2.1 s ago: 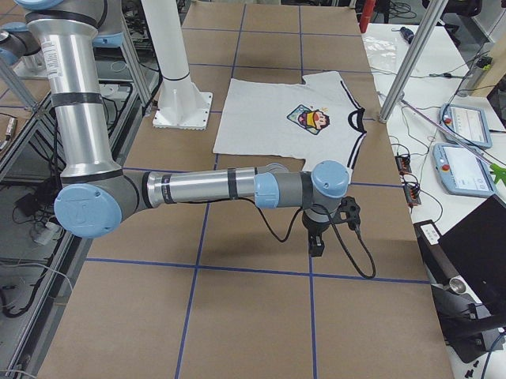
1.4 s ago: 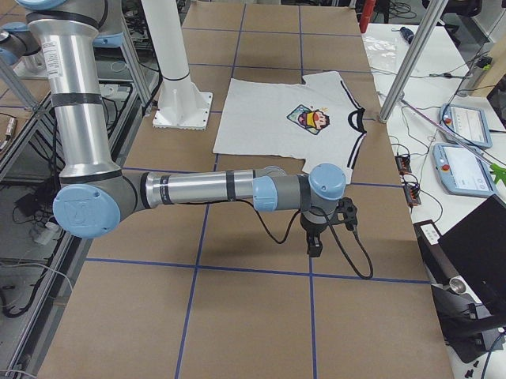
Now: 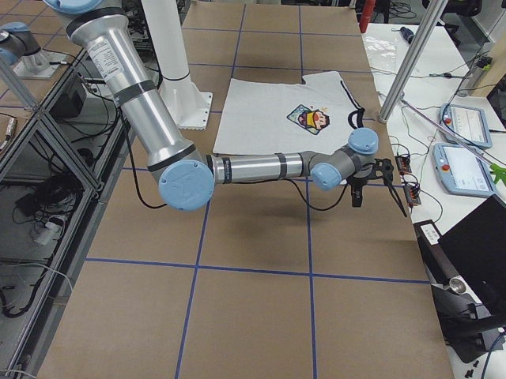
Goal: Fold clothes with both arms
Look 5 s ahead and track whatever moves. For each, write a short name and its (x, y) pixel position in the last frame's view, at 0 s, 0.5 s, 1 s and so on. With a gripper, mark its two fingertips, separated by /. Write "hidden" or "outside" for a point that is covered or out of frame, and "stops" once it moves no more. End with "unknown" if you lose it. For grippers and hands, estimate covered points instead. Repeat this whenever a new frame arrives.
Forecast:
robot's left gripper: outside outside/(304, 1) outside/(304, 2) outside/(304, 2) outside/(304, 2) outside/(305, 1) outside/(305, 1) outside/(304, 0) outside/(309, 2) (326, 13)/(318, 19) (329, 42)/(326, 47)
robot's right gripper: (354, 184)/(355, 205) (357, 177)/(355, 195) (355, 180)/(352, 195) (352, 177)/(350, 190) (346, 181)/(345, 182) (346, 154)/(346, 155) (346, 140)/(346, 140) (351, 138)/(351, 139) (347, 122)/(345, 135) (336, 116)/(334, 133) (319, 114)/(318, 132)

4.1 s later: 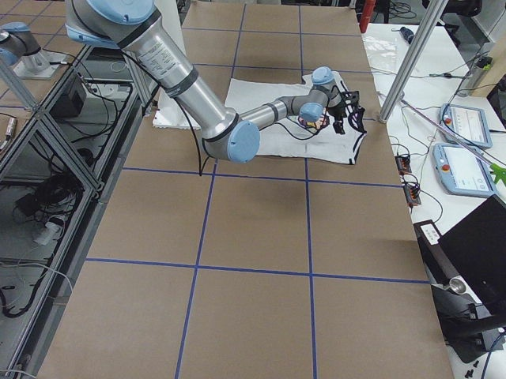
robot's left gripper: outside/(313, 4) (326, 20)/(319, 25) (330, 50)/(328, 56) (338, 64)/(339, 69) (337, 70)/(338, 74) (336, 73)/(336, 76) (338, 73)/(338, 73) (339, 78)/(339, 78) (341, 88)/(341, 88) (343, 89)/(343, 89) (326, 76)/(327, 79)
robot's right gripper: (344, 118)/(343, 133) (331, 115)/(329, 133) (317, 113)/(316, 132) (315, 112)/(314, 131) (314, 112)/(313, 131) (314, 110)/(313, 129) (314, 109)/(313, 129) (313, 110)/(312, 129) (311, 112)/(310, 130) (310, 112)/(310, 131) (301, 116)/(297, 134)

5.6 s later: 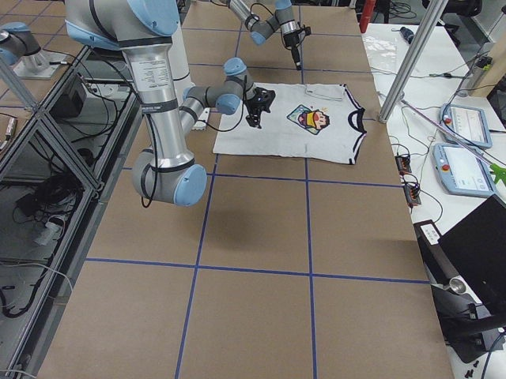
robot's left gripper: (299, 71)/(300, 71) (287, 70)/(287, 69) (286, 69)/(286, 69) (286, 68)/(286, 68) (286, 68)/(286, 68) (282, 67)/(283, 67) (262, 69)/(266, 69) (244, 74)/(247, 77) (235, 76)/(239, 81) (233, 78)/(236, 84) (233, 81)/(235, 83)
robot's right gripper: (269, 114)/(261, 129) (239, 127)/(228, 139) (228, 138)/(216, 148) (223, 144)/(211, 153) (218, 150)/(215, 153) (216, 151)/(216, 151) (215, 145)/(215, 145) stops

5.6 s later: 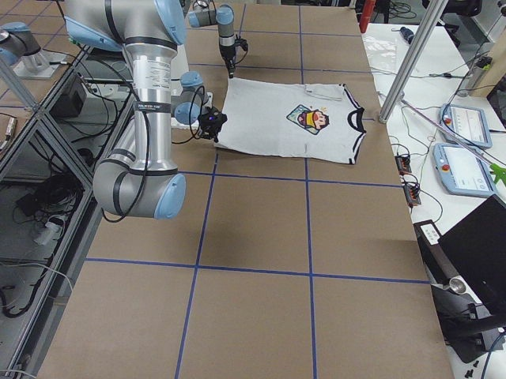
white printed t-shirt: (290, 120) (285, 116) (284, 114) (294, 115) (304, 116) (311, 116) stops
robot's left gripper: (231, 79)/(231, 79) (221, 70)/(221, 70) (228, 66)/(228, 66) (270, 60)/(270, 60) (301, 65)/(301, 65) (315, 67)/(315, 67) (322, 66)/(322, 66) (324, 70)/(324, 70) stops
robot's right gripper: (217, 142)/(217, 142) (213, 135)/(213, 135) (220, 127)/(220, 127) (260, 128)/(260, 128) (305, 134)/(305, 134) (330, 141)/(330, 141) (337, 146)/(337, 146) (339, 146)/(339, 146) (341, 137)/(338, 141) (315, 134)/(309, 142) (293, 139)/(285, 148)

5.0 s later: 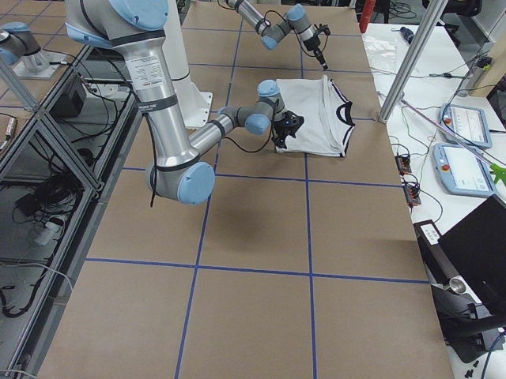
white printed t-shirt: (313, 117) (313, 117) (313, 117) (297, 122) (282, 128) (268, 130) (254, 132) (243, 133) stops
robot's left gripper: (325, 67)/(326, 70) (325, 67)/(326, 70) (324, 67)/(326, 70) (325, 67)/(326, 70) (315, 66)/(316, 68) (295, 62)/(297, 61) (273, 65)/(277, 65) (259, 80)/(263, 82) (255, 86)/(259, 89) (256, 89)/(259, 91) (258, 90)/(260, 92)
robot's right gripper: (294, 138)/(286, 148) (285, 144)/(277, 153) (282, 148)/(279, 152) (274, 148)/(274, 148) (239, 136)/(239, 137) (196, 126)/(196, 126) (211, 118)/(203, 128) (253, 115)/(241, 130) (265, 112)/(253, 128) stops

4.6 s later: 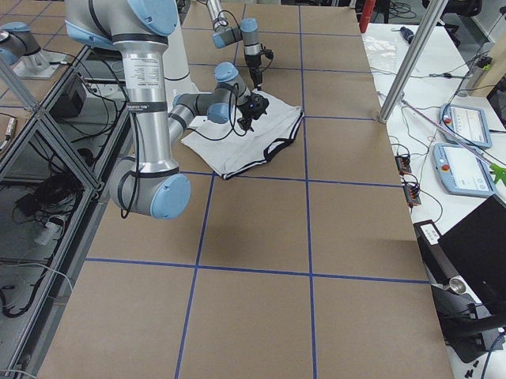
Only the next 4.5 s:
white printed t-shirt: (243, 133) (243, 133) (243, 133) (243, 133) (246, 130) (250, 127) (261, 124) (276, 121) (290, 118) (290, 118)
robot's left gripper: (257, 89)/(259, 92) (258, 90)/(260, 92) (257, 89)/(260, 92) (257, 89)/(260, 92) (259, 89)/(259, 90) (265, 84)/(265, 84) (301, 80)/(301, 81) (334, 83)/(334, 83) (340, 83)/(341, 84) (327, 71)/(330, 73)
robot's right gripper: (265, 115)/(253, 131) (265, 115)/(253, 131) (265, 114)/(253, 130) (265, 114)/(253, 130) (265, 115)/(253, 130) (266, 112)/(254, 128) (268, 109)/(256, 125) (273, 99)/(263, 115) (274, 101)/(264, 117) (263, 111)/(259, 125)

